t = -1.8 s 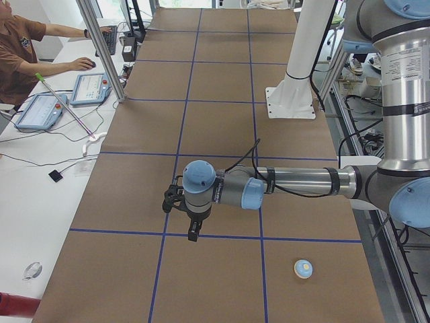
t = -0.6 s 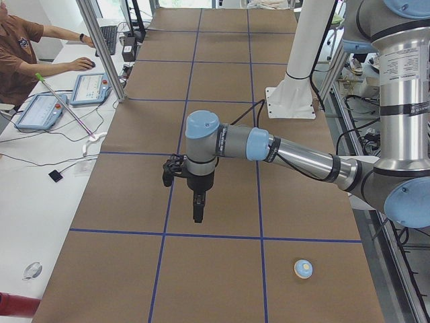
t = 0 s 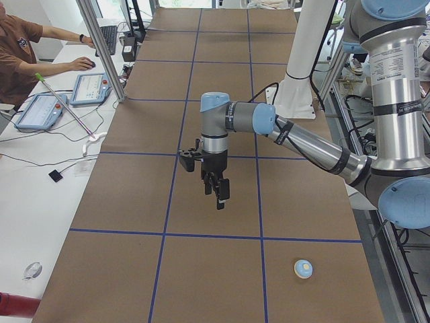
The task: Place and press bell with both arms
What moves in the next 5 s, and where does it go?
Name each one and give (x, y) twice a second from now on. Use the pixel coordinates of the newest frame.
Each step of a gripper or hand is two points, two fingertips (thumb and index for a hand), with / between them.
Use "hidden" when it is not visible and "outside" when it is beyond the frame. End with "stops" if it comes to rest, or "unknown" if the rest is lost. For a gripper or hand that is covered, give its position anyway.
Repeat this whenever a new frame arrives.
hand (person's right) on the left: (88, 61)/(95, 64) (74, 63)/(81, 66) (60, 65)/(67, 69) (46, 67)/(52, 71) (44, 69)/(48, 73) (42, 71)/(45, 75) (41, 72)/(42, 76) stops
hand (person's left) on the right: (89, 44)/(95, 47) (88, 45)/(95, 47) (88, 46)/(95, 47) (87, 46)/(94, 47) (74, 53)/(80, 54) (60, 61)/(65, 61) (46, 68)/(51, 69) stops
robot's left gripper: (220, 209)/(209, 195) (244, 210)/(224, 206) (266, 211)/(243, 215) (281, 226)/(259, 234) (287, 239)/(268, 250) (295, 256)/(276, 269) (300, 260)/(282, 274) (304, 257)/(287, 270) (307, 258)/(289, 272) (309, 259)/(292, 273) (312, 260)/(295, 274)

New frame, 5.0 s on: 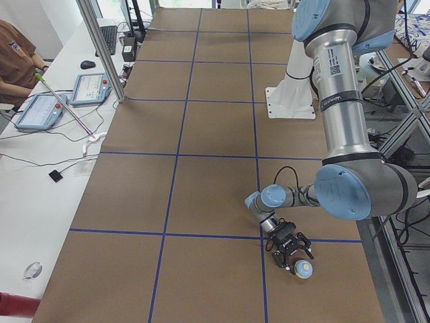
small blue bell: (303, 269) (304, 269) (306, 271) (309, 274) (313, 276) (318, 275) (292, 268) (253, 258) (217, 218) (182, 178) (169, 140)
hand (person's left) on the right: (44, 69)/(48, 70) (55, 58)/(60, 58) (64, 49)/(68, 48) (65, 47)/(70, 46) (66, 44)/(71, 44) (67, 43)/(72, 42) (66, 44)/(71, 41) (63, 45)/(68, 42) stops
robot's left gripper: (312, 260)/(295, 274) (314, 264)/(300, 276) (315, 267)/(304, 277) (318, 269)/(306, 279) (322, 274)/(310, 284) (329, 273)/(316, 283) (314, 272)/(298, 279) (262, 260)/(246, 262) (205, 230)/(191, 228) (168, 184)/(159, 179) (166, 141)/(162, 133)

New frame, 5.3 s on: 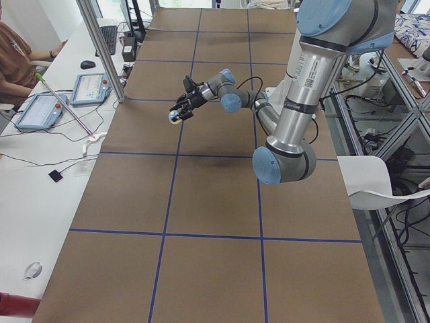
small blue bell: (175, 117) (180, 102) (186, 90) (192, 87) (196, 88) (200, 91) (201, 93) (201, 94) hidden hidden hidden
robot's left gripper: (172, 121)/(170, 113) (176, 106)/(178, 98) (183, 90)/(186, 83) (188, 89)/(191, 82) (193, 90)/(197, 84) (196, 93)/(200, 87) (197, 94)/(201, 87) (198, 90)/(204, 81) (186, 82)/(193, 72) (162, 94)/(169, 84) (139, 123)/(148, 113)
robot's right gripper: (219, 9)/(220, 4) (219, 9)/(220, 5) (218, 10)/(220, 5) (218, 10)/(219, 6) (217, 10)/(219, 6) (217, 10)/(219, 6) (217, 10)/(219, 6) (217, 10)/(218, 6) (214, 10)/(215, 5) (206, 9)/(208, 6) (197, 24)/(200, 19)

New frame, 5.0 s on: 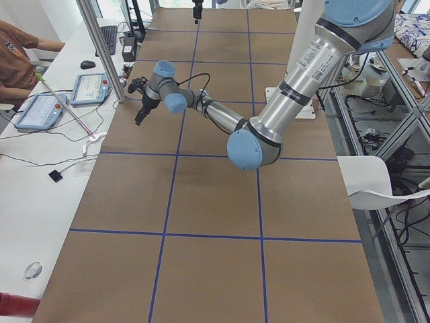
robot's left gripper: (138, 125)/(147, 115) (136, 158)/(144, 146) (136, 176)/(148, 164) (142, 180)/(155, 168) (146, 179)/(158, 167) (146, 177)/(158, 165) (146, 177)/(158, 165) (146, 177)/(158, 165) (146, 176)/(158, 164) (145, 176)/(158, 164) (138, 187)/(153, 174)
robot's right gripper: (197, 25)/(200, 21) (199, 43)/(201, 38) (203, 61)/(205, 55) (202, 75)/(204, 70) (202, 84)/(203, 84) (202, 89)/(202, 89) (202, 90)/(202, 90) (202, 91)/(202, 91) (197, 84)/(197, 84) (196, 68)/(198, 64) (200, 42)/(201, 35)

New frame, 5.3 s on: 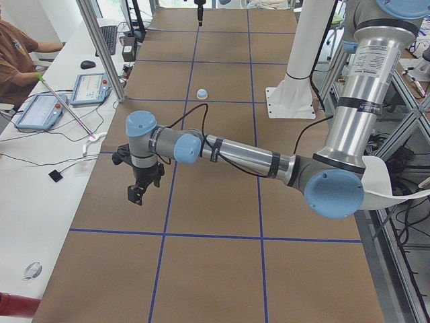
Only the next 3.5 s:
robot's left gripper: (141, 205)/(157, 188) (154, 230)/(169, 211) (165, 243)/(179, 222) (170, 245)/(182, 223) (173, 243)/(184, 220) (181, 237)/(190, 214) stops
robot's right gripper: (201, 26)/(202, 20) (209, 9)/(208, 4) (215, 9)/(215, 4) stops

